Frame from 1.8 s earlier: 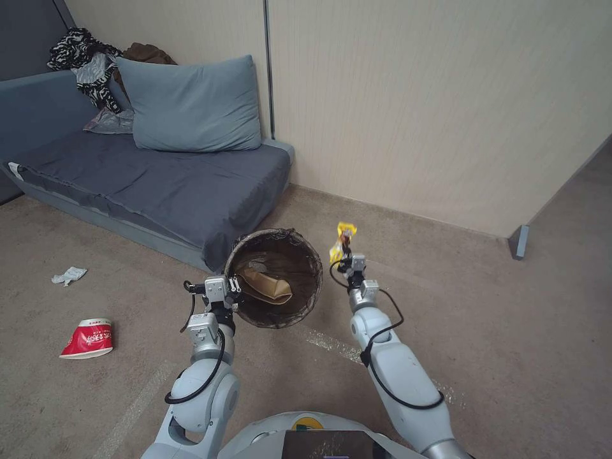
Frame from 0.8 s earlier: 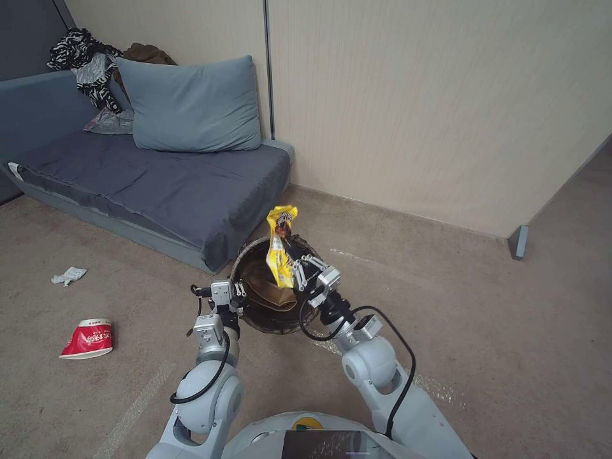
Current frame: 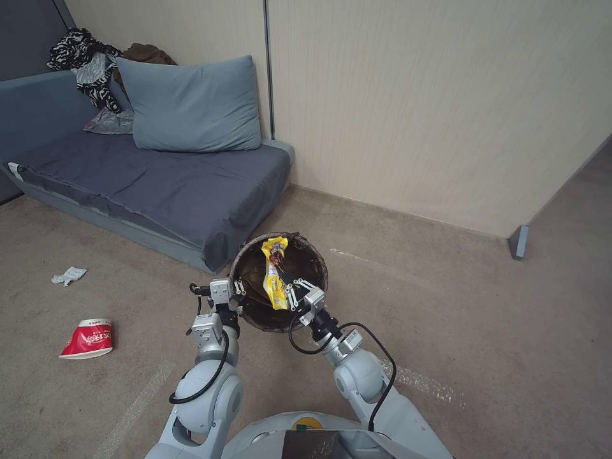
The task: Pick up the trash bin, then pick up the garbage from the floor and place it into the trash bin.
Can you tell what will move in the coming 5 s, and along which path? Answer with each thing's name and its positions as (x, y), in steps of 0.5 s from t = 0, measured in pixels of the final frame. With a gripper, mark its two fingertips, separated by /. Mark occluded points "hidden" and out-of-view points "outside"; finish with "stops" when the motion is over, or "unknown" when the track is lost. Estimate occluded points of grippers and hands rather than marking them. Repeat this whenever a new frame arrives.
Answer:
crushed red paper bowl: (89, 339) (89, 339) (89, 339) (89, 339) (89, 339) (103, 329) (121, 316) (170, 286) hidden hidden (338, 255)
crumpled white tissue: (69, 276) (69, 276) (69, 276) (69, 276) (69, 276) (86, 267) (107, 255) (164, 229) (225, 214) (282, 204) (333, 206)
robot's right gripper: (276, 265)/(275, 265) (285, 263)/(267, 276) (295, 256)/(262, 278) (359, 219)/(316, 234) (414, 243)/(371, 244) (414, 248)/(372, 248) stops

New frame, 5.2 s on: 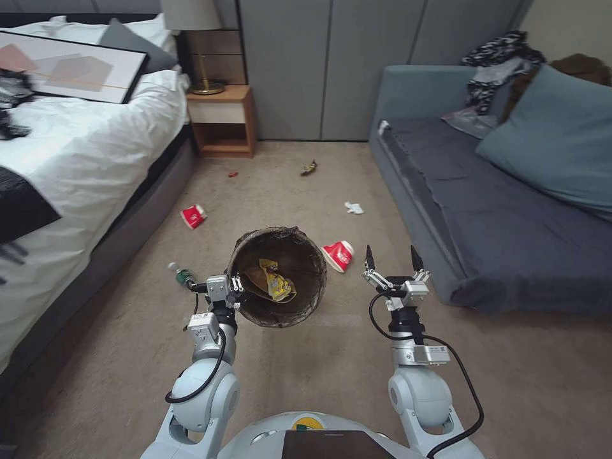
crushed red paper bowl: (338, 255) (387, 267) (389, 267) (391, 278) (395, 296) (398, 315) stops
crumpled white tissue: (354, 208) (409, 221) (409, 221) (413, 228) (418, 239) (423, 250) stops
robot's right gripper: (410, 247)/(369, 247) (411, 247)/(370, 247) (414, 247)/(373, 246) (415, 246)/(374, 245) (415, 246)/(374, 245) (416, 246)/(374, 245) (418, 243)/(376, 242) (422, 263)/(386, 264) (413, 295)/(383, 296) stops

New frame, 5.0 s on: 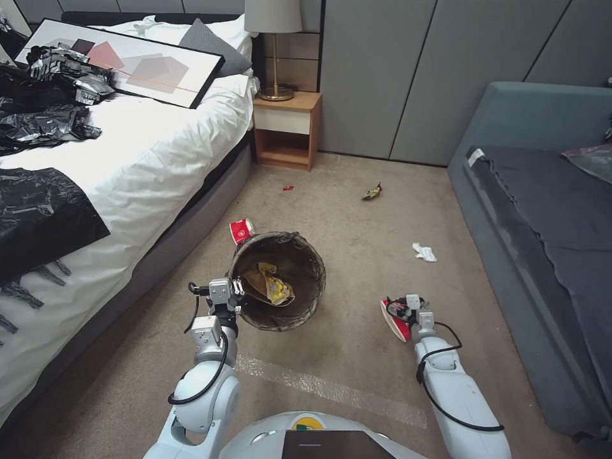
round trash bin with dark liner: (277, 281) (277, 281) (277, 280) (277, 280) (277, 281) (278, 281) (280, 282) (282, 284) (285, 287) (287, 288) (291, 290)
yellow snack wrapper: (274, 285) (274, 285) (274, 284) (275, 284) (275, 284) (275, 284) (276, 285) (278, 287) (281, 290) (284, 292) (288, 294)
crushed red paper bowl: (399, 318) (398, 316) (397, 314) (397, 312) (396, 312) (396, 305) (398, 274) (382, 231) (341, 215) (315, 240) (297, 260)
robot's left gripper: (237, 265)/(238, 265) (236, 266)/(238, 266) (237, 265)/(238, 265) (236, 265)/(238, 265) (237, 265)/(238, 265) (237, 265)/(238, 265) (238, 265)/(239, 265) (241, 269)/(243, 269) (245, 271)/(246, 270) (248, 271)/(249, 271) (252, 272)/(253, 272)
robot's right gripper: (411, 298)/(382, 299) (414, 296)/(386, 296) (427, 307)/(397, 307) (414, 308)/(397, 308) (411, 308)/(401, 308) (410, 308)/(401, 308) (414, 290)/(406, 289) (414, 218)/(403, 219) (368, 205)/(357, 210) (339, 231)/(328, 236) (314, 252)/(305, 257)

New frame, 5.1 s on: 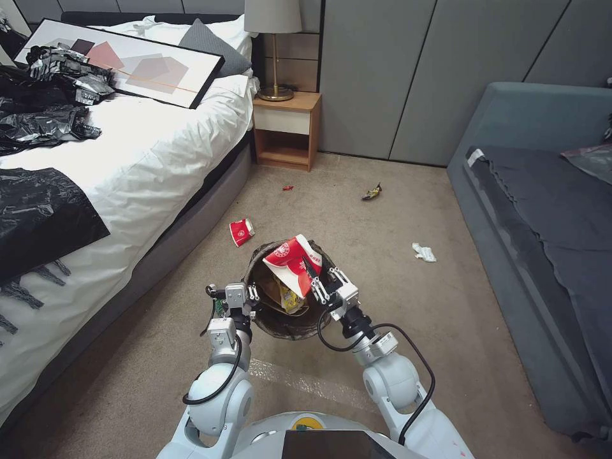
crushed red paper bowl: (294, 264) (293, 274) (293, 284) (293, 294) stops
crumpled white tissue: (425, 252) (425, 252) (425, 252) (425, 252) (425, 252) (425, 252) (425, 252) (429, 263) (437, 281) (445, 297) (454, 312)
robot's right gripper: (313, 254)/(304, 260) (310, 264)/(300, 270) (318, 263)/(291, 280) (332, 252)/(298, 271) (418, 239)/(373, 242) (444, 265)/(398, 262) (443, 274)/(398, 269) (444, 271)/(399, 266) (445, 269)/(400, 264) (445, 267)/(400, 262) (450, 260)/(404, 255)

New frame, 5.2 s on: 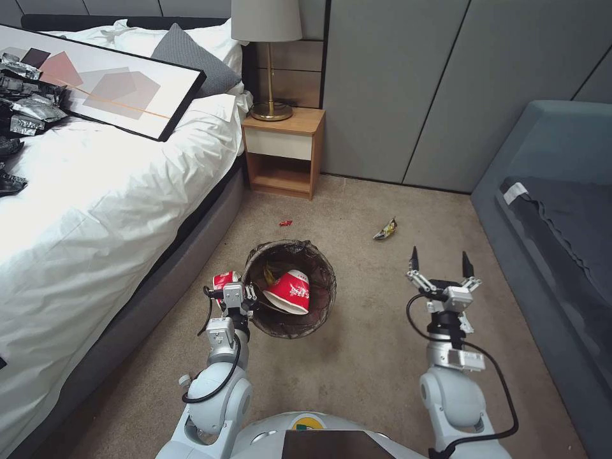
crumpled white tissue: (457, 318) hidden hidden hidden (455, 316) (454, 315) (454, 315) (453, 315) (453, 315) (454, 314) (452, 291)
robot's right gripper: (458, 255)/(411, 250) (473, 277)/(432, 269) (472, 298)/(436, 289) (471, 312)/(437, 301) (468, 319)/(436, 307) (471, 326)/(439, 313) (475, 329)/(443, 315) (463, 326)/(445, 318) (455, 325)/(454, 324) (455, 324)/(455, 324) (456, 300)/(456, 300)

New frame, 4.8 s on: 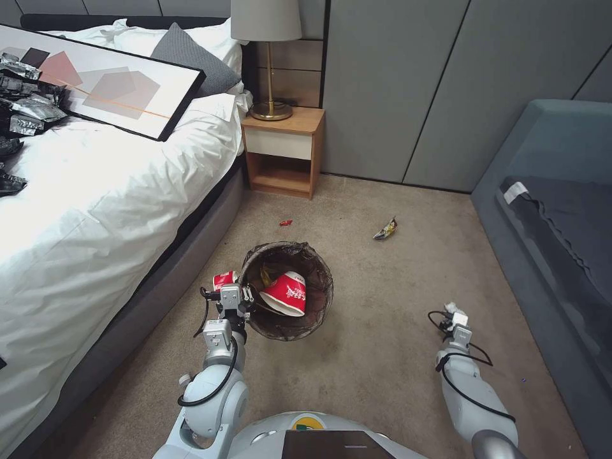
crumpled white tissue: (455, 313) (437, 256) (377, 213) (323, 243) (280, 271) (279, 290) (279, 309) (278, 317) stops
robot's right gripper: (456, 316)/(456, 316) (445, 256)/(444, 256) (375, 210)/(375, 210) (303, 236)/(303, 236) (283, 266)/(283, 266) (285, 284)/(279, 289) (296, 277)/(273, 295) (350, 240)/(312, 255) (411, 255)/(369, 256) (419, 260)/(377, 260) (435, 264)/(393, 261)

